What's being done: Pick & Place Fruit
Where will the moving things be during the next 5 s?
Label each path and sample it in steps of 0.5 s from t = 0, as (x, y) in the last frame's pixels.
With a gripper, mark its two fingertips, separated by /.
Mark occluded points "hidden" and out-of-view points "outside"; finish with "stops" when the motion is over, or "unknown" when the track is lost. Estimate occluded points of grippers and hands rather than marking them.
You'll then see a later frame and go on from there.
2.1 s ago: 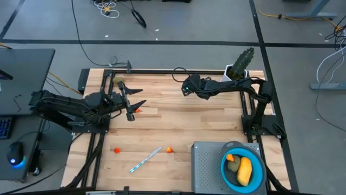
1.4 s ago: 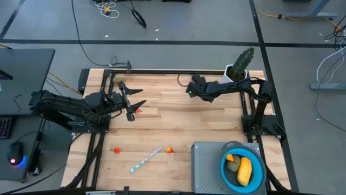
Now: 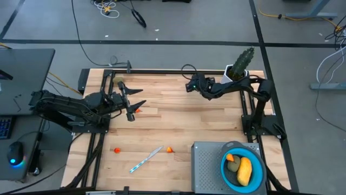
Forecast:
dark avocado: hidden hidden hidden hidden hidden hidden hidden hidden (192, 102) (204, 115) (214, 129)
robot's right gripper: (192, 81)/(202, 79) (192, 80)/(201, 78) (192, 79)/(201, 77) (191, 78)/(200, 76) (191, 79)/(199, 76) (193, 79)/(200, 77) (192, 81)/(198, 79) (187, 88)/(192, 85) (192, 107)/(195, 101) (207, 117)/(207, 109) (220, 132)/(216, 124)

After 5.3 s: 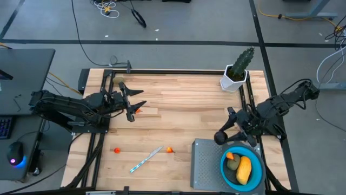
dark avocado: (221, 138) (226, 145) (232, 151) (236, 152) (241, 153) stops
robot's left gripper: (144, 91)/(147, 101) (144, 92)/(147, 101) (146, 93)/(149, 101) (155, 95)/(158, 102) (154, 94)/(158, 101) (154, 94)/(158, 101) (158, 99)/(159, 108) (174, 125)/(175, 135) (173, 146)/(173, 156) stops
robot's right gripper: (224, 140)/(219, 132) (229, 147)/(223, 138) (239, 153)/(231, 145) (244, 160)/(235, 152) (244, 159)/(232, 146) (232, 149)/(224, 134) (206, 132)/(205, 117) stops

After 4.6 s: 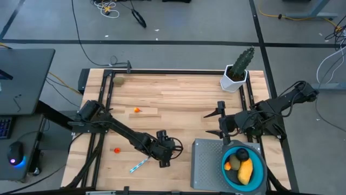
small orange-red fruit: hidden hidden hidden hidden hidden hidden (192, 115) (196, 120) (202, 126) (203, 128) (203, 128)
robot's left gripper: (171, 144)/(172, 154) (172, 145)/(173, 156) (170, 144)/(171, 154) (169, 144)/(170, 153) (171, 146)/(171, 152) (173, 143)/(173, 148) (183, 113)/(184, 116) (198, 114)/(198, 118) (204, 122)/(203, 125) stops
robot's right gripper: (206, 131)/(204, 118) (206, 131)/(204, 118) (206, 131)/(204, 118) (206, 131)/(204, 118) (206, 131)/(204, 118) (204, 132)/(202, 119) (201, 126)/(201, 113) (202, 126)/(201, 113) (207, 135)/(203, 122) (203, 137)/(198, 123) (201, 134)/(199, 125)

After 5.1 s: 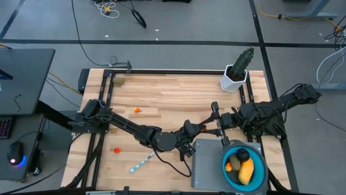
small orange-red fruit: (203, 128) (204, 127) (216, 142) (228, 152) (231, 159) stops
robot's left gripper: (205, 124)/(204, 126) (205, 123)/(204, 128) (200, 121)/(201, 130) (199, 120)/(201, 129) (195, 114)/(198, 122) (190, 112)/(192, 121) (162, 99)/(167, 107) (154, 98)/(160, 104) (181, 113)/(183, 122) (167, 108)/(170, 117) (143, 102)/(148, 108)
robot's right gripper: (201, 133)/(199, 126) (201, 131)/(199, 126) (217, 146)/(214, 142) (229, 157)/(226, 153) (235, 163)/(229, 157) (221, 151)/(215, 139) (206, 131)/(206, 118) (200, 125)/(200, 113) stops

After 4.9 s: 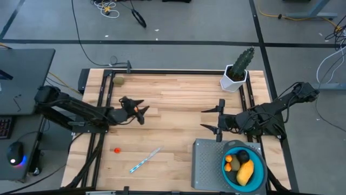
robot's left gripper: (145, 101)/(150, 107) (139, 105)/(144, 111) (136, 103)/(141, 108) (135, 107)/(138, 112) (133, 102)/(136, 108) (133, 101)/(138, 104) (132, 103)/(138, 104) (135, 102)/(142, 104) stops

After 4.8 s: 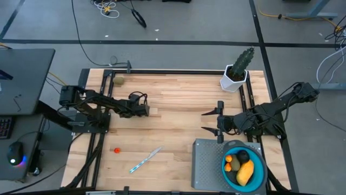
small orange-red fruit: hidden hidden hidden hidden hidden hidden hidden hidden hidden (160, 103) (174, 117)
robot's left gripper: (134, 103)/(141, 105) (136, 104)/(140, 106) (138, 104)/(142, 106) (134, 105)/(139, 107) (133, 104)/(140, 107) (132, 106)/(139, 108) (131, 108)/(138, 110) (131, 107)/(137, 109) (133, 107)/(137, 108) (161, 103)/(164, 105) (176, 116)/(178, 121)
robot's right gripper: (201, 127)/(202, 115) (201, 127)/(202, 115) (201, 127)/(202, 115) (201, 127)/(202, 115) (201, 127)/(201, 115) (201, 127)/(201, 115) (201, 127)/(201, 115) (201, 127)/(201, 115) (201, 127)/(201, 115) (201, 127)/(201, 115) (199, 134)/(197, 122)

